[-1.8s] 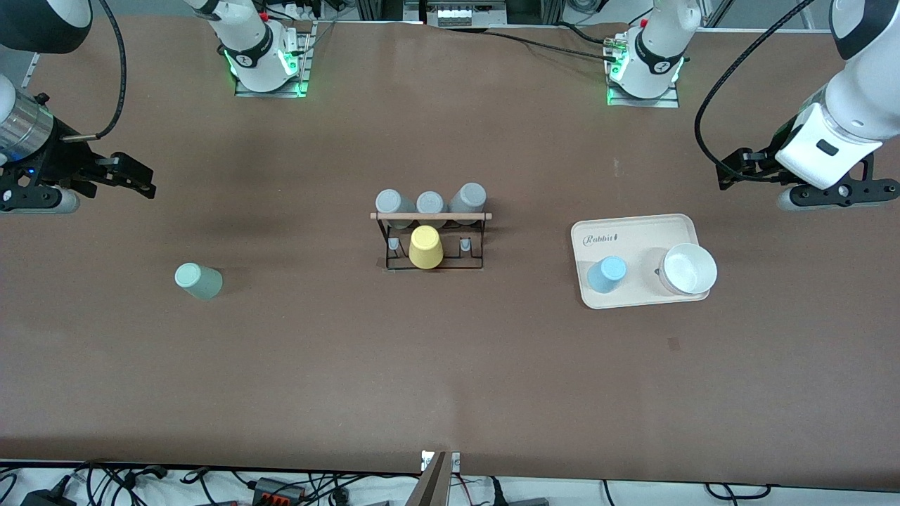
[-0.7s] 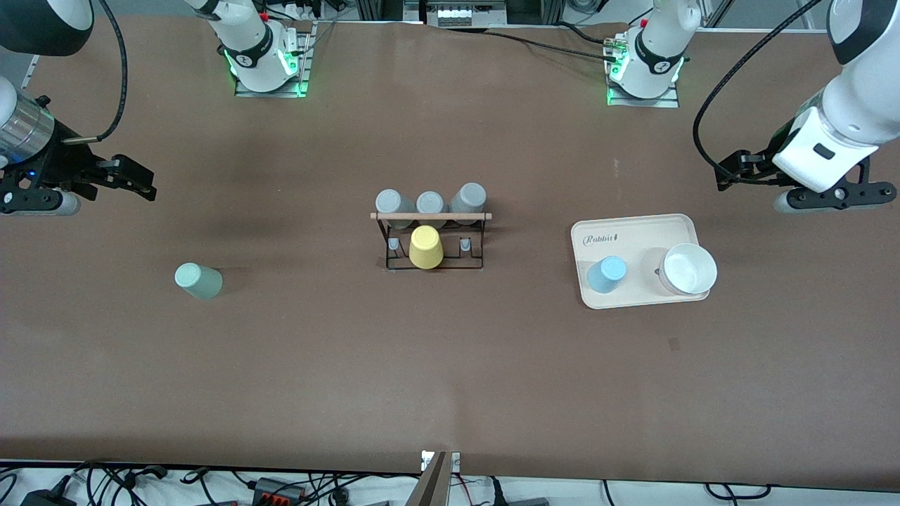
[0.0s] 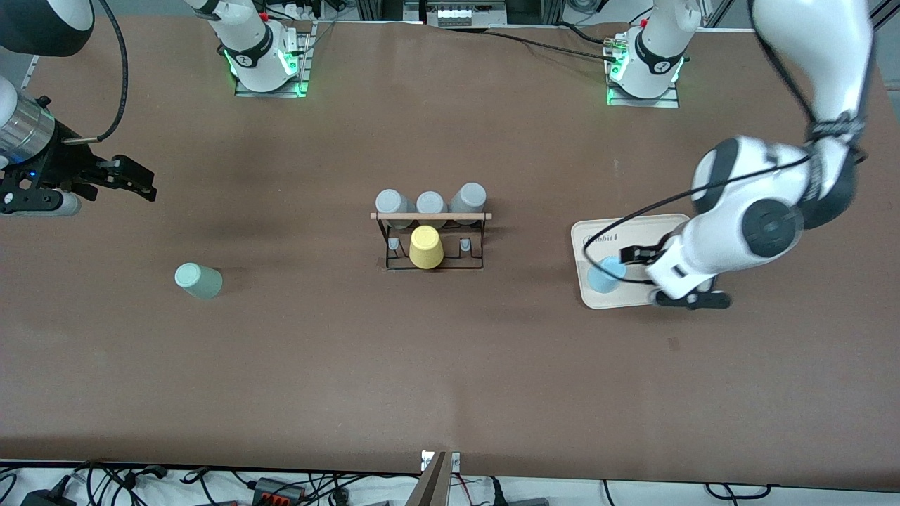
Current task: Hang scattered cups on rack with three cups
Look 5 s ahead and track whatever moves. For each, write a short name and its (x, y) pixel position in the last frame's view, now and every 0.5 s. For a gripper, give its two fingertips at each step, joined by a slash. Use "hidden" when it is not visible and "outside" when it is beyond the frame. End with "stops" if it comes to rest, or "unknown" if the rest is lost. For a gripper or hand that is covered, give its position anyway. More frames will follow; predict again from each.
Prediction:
light blue cup: (607, 274) (607, 274) (607, 274) (607, 274) (556, 256) (504, 253) (478, 252) (470, 246) stops
robot's left gripper: (629, 259)/(672, 261) (598, 275)/(637, 276) (594, 275)/(630, 275) (591, 273)/(617, 273) (557, 259)/(587, 256) (490, 265)/(511, 246) (468, 261)/(490, 243) (458, 250)/(482, 236) (471, 264)/(501, 247) (582, 284)/(625, 274) (684, 243)/(735, 232)
robot's right gripper: (97, 196)/(151, 196) (97, 196)/(151, 196) (97, 196)/(151, 196) (97, 196)/(151, 196) (97, 196)/(151, 196) (97, 196)/(151, 196) (97, 196)/(151, 196) (108, 209)/(160, 209) (132, 261)/(177, 261) (152, 283)/(193, 281) (170, 281)/(208, 278)

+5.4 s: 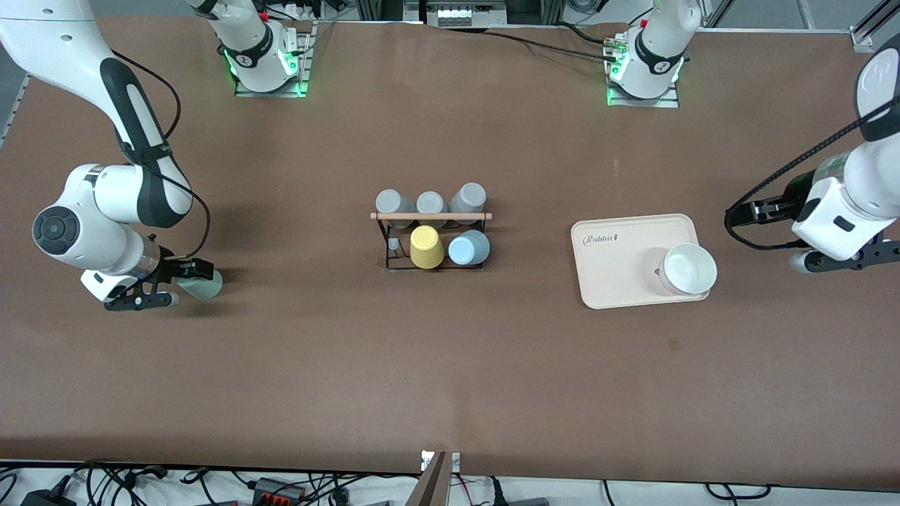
pale green cup: (200, 281) (201, 281) (206, 284) (259, 272) (320, 258) (364, 249) (387, 248) (394, 253) stops
robot's left gripper: (730, 221)/(783, 213) (719, 202)/(771, 196) (724, 194)/(778, 186) (731, 207)/(785, 200) stops
robot's right gripper: (170, 279)/(208, 276) (178, 279)/(203, 277) (181, 283)/(208, 279) (215, 270)/(245, 269) (293, 250)/(323, 254) (349, 235)/(378, 241) (367, 233)/(394, 241) (373, 241)/(400, 248) (377, 243)/(403, 250) (357, 250)/(399, 260) (267, 262)/(314, 270)

